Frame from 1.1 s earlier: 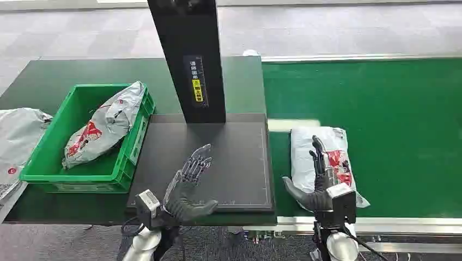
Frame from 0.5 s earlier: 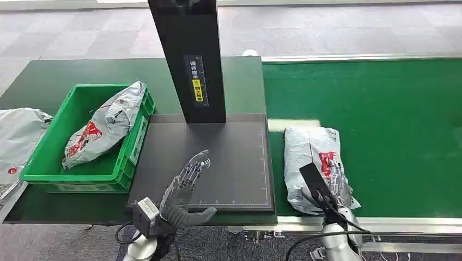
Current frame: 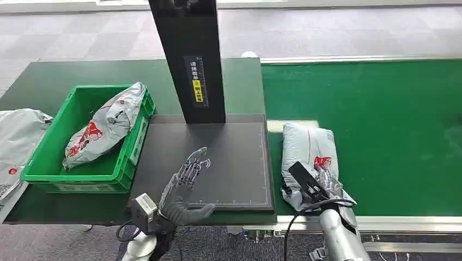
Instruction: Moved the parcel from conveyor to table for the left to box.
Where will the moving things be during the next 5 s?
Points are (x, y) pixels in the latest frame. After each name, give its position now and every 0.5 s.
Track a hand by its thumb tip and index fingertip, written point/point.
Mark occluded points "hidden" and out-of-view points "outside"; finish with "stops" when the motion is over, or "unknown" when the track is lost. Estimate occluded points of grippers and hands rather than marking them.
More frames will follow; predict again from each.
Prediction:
small grey mailer parcel with red print: (311, 167) (330, 168) (348, 169) (344, 166) (266, 152) (250, 161) (238, 164) (227, 169) (228, 171) (238, 177) (242, 178)
large white mailer parcel with black letters: hidden hidden hidden (459, 122) (457, 131) (455, 138) (453, 143) (450, 150) (448, 155) (445, 159) (442, 160)
left robot hand: (214, 206)/(206, 149) (210, 207)/(201, 149) (206, 207)/(197, 150) (203, 205)/(192, 148) (202, 195)/(188, 138) (201, 192)/(186, 136) (205, 184)/(191, 128) (202, 181)/(188, 128) (202, 183)/(188, 130) (203, 188)/(186, 136) (221, 189)/(214, 149)
right robot hand: (303, 185)/(318, 167) (329, 174)/(343, 155) (355, 163)/(367, 143) (355, 152)/(363, 131) (263, 151)/(260, 125) (226, 177)/(216, 155) (214, 167)/(204, 145) (205, 168)/(195, 143) (220, 159)/(216, 119) (244, 156)/(271, 104) (258, 154)/(290, 105)

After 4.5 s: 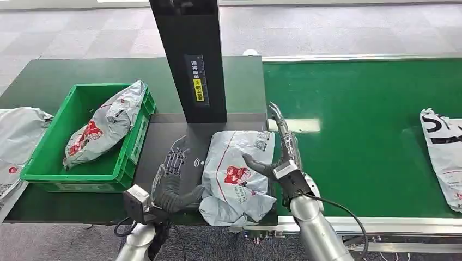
small grey mailer parcel with red print: (238, 177) (242, 178) (246, 179) (249, 180) (246, 177) (227, 166) (195, 141) (153, 117) (75, 105) (84, 120) (94, 135)
large white mailer parcel with black letters: (445, 159) (442, 160) (440, 162) (437, 163) (435, 164) (432, 164) (429, 164) (426, 164) (423, 164) (420, 165) (417, 165)
left robot hand: (203, 188)/(186, 136) (221, 189)/(214, 149) (239, 191)/(243, 162) (252, 192)/(263, 173) (244, 193)/(253, 175) (219, 177)/(227, 155) (184, 155)/(193, 133) (137, 121)/(140, 96) (75, 107)/(61, 76) (100, 112)/(76, 78) (126, 118)/(92, 79)
right robot hand: (244, 156)/(271, 104) (258, 154)/(290, 105) (271, 153)/(309, 105) (285, 152)/(327, 107) (296, 154)/(341, 112) (305, 156)/(354, 115) stops

